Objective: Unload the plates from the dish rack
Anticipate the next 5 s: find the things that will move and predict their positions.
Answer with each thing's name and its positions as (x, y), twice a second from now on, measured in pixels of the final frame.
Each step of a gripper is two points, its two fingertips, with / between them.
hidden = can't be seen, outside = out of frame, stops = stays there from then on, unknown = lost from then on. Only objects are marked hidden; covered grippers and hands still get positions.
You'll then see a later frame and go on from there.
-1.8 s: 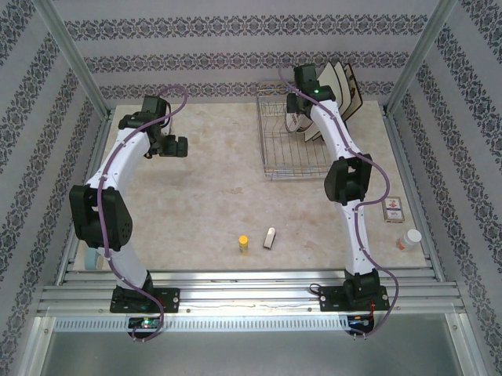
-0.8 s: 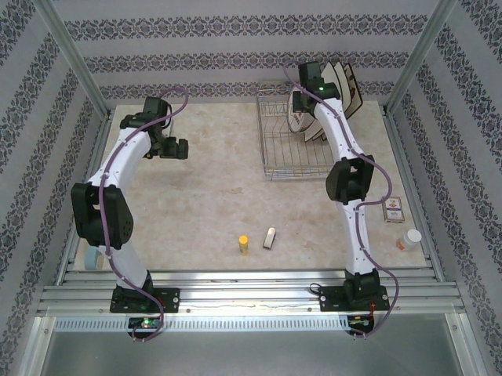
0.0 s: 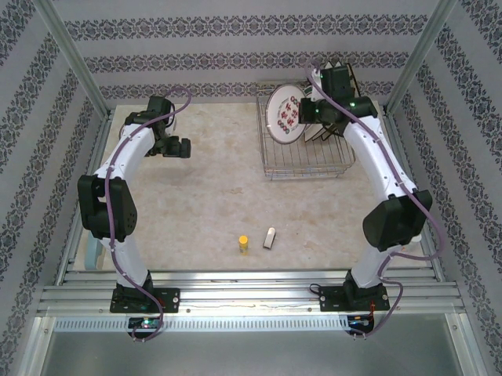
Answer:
round plate with red characters: (287, 114) (261, 128) (250, 136) (240, 134) (229, 131) (229, 128) (175, 120) (149, 124) (143, 123) (143, 125) (144, 128)
robot's left gripper: (156, 153)/(183, 155) (157, 152)/(184, 153) (171, 143)/(196, 141) (200, 144)/(214, 136) (208, 137)/(212, 134) (210, 135)/(211, 134) (163, 132)/(163, 132) (138, 134)/(138, 133) (135, 137)/(135, 137) (132, 135)/(133, 135) (134, 142)/(135, 141)
robot's right gripper: (303, 110)/(304, 110) (275, 135)/(276, 135) (268, 136)/(269, 137) (253, 136)/(253, 136) (247, 132)/(248, 132) (243, 125)/(250, 132) (283, 121)/(308, 124) (304, 139)/(332, 136) stops

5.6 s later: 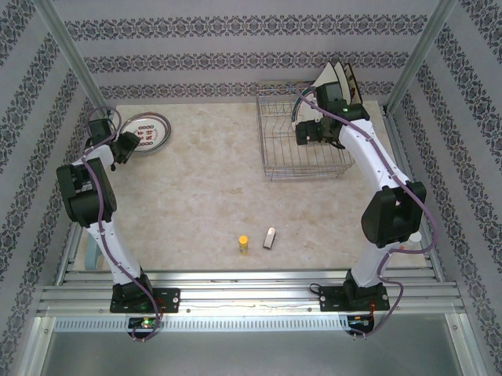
round plate with green rim: (308, 108) (308, 108) (308, 108) (308, 108) (308, 108) (308, 108) (310, 108) (311, 104) (279, 132) (254, 144) (241, 142)
robot's left gripper: (129, 151)/(136, 141) (122, 154)/(145, 142) (145, 153)/(173, 150) (147, 159)/(175, 158) (148, 156)/(176, 156) (148, 157)/(176, 156) (148, 157)/(176, 157) (149, 157)/(177, 156) (152, 157)/(180, 157) (158, 155)/(185, 155) (195, 148)/(211, 141)
robot's right gripper: (304, 137)/(333, 134) (301, 126)/(329, 122) (297, 112)/(323, 109) (298, 109)/(324, 106) (300, 105)/(315, 105) (310, 103)/(310, 103) (310, 103)/(311, 103) (322, 94)/(323, 93) (294, 133)/(295, 133) (269, 145)/(270, 146) (260, 143)/(261, 144)

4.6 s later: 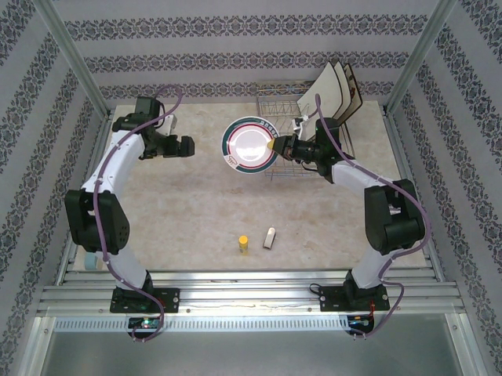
round plate with green rim: (250, 145) (238, 142) (231, 140) (226, 138) (184, 128) (169, 130) (154, 131) (140, 132) stops
robot's left gripper: (164, 153)/(190, 152) (199, 148)/(213, 140) (208, 140)/(211, 137) (211, 138)/(211, 138) (171, 135)/(171, 135) (135, 133)/(135, 132) (128, 145)/(128, 144) (128, 142)/(128, 141) (128, 140)/(129, 134) (126, 149)/(134, 137) (124, 149)/(146, 138)
robot's right gripper: (269, 145)/(269, 145) (257, 142)/(257, 142) (246, 142)/(246, 143) (244, 135)/(246, 137) (268, 126)/(291, 131) (305, 144)/(333, 141) (309, 145)/(338, 140) (309, 145)/(338, 141) (307, 143)/(336, 138) (309, 142)/(338, 137) (313, 133)/(343, 128)

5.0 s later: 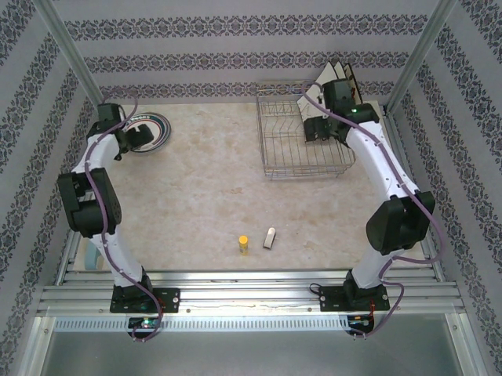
white square plate: (321, 102) (321, 102) (321, 102) (321, 102) (318, 101) (315, 100) (316, 100) (319, 92) (308, 84) (279, 118) (258, 120)
robot's left gripper: (124, 149)/(146, 137) (143, 146)/(172, 145) (147, 151)/(175, 152) (145, 151)/(174, 153) (144, 150)/(173, 153) (145, 151)/(174, 153) (147, 152)/(176, 155) (148, 152)/(176, 154) (149, 152)/(177, 155) (153, 154)/(181, 155) (173, 154)/(197, 151)
robot's right gripper: (314, 132)/(344, 128) (321, 105)/(350, 102) (321, 102)/(348, 100) (316, 99)/(342, 98) (322, 97)/(336, 96) (325, 97)/(327, 97) (325, 97)/(328, 97) (334, 91)/(337, 91) (331, 80)/(333, 80) (303, 128)/(304, 129) (285, 127)/(286, 128)

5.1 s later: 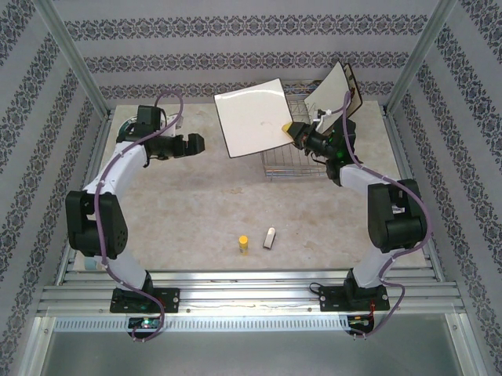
white square plate: (254, 118) (244, 126) (239, 128) (235, 128) (227, 130) (211, 134) (203, 136) stops
robot's left gripper: (181, 151)/(203, 147) (208, 136)/(215, 127) (210, 136)/(214, 130) (212, 133)/(212, 133) (211, 138)/(211, 138) (194, 148)/(195, 147) (200, 149)/(200, 148) (198, 153)/(199, 152) (202, 155)/(202, 154) (202, 152)/(202, 151) (201, 153)/(201, 144)
robot's right gripper: (284, 127)/(284, 128) (273, 135)/(274, 136) (262, 133)/(262, 134) (259, 130)/(259, 131) (275, 112)/(283, 127) (305, 120)/(327, 130) (311, 131)/(336, 138) stops

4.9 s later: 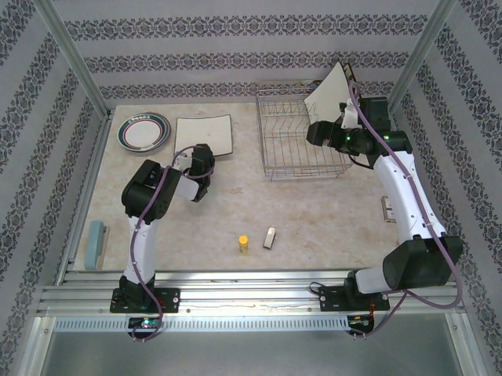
white square plate: (329, 101) (329, 101) (329, 101) (329, 101) (329, 101) (329, 101) (329, 101) (327, 100) (325, 99) (327, 98) (321, 85)
robot's left gripper: (201, 153)/(201, 147) (198, 156)/(200, 133) (195, 162)/(201, 139) (192, 152)/(206, 131) (167, 127)/(196, 125) (173, 141)/(200, 144) (172, 140)/(199, 143) (169, 140)/(196, 143) (168, 143)/(195, 146) (165, 145)/(192, 147) (155, 141)/(183, 143)
robot's right gripper: (311, 134)/(336, 141) (310, 134)/(335, 141) (311, 134)/(335, 141) (318, 123)/(343, 131) (333, 92)/(362, 96) (330, 91)/(358, 94) (327, 94)/(353, 96) (331, 93)/(344, 94) (335, 91)/(337, 91) (336, 92)/(338, 92) (342, 72)/(345, 72)

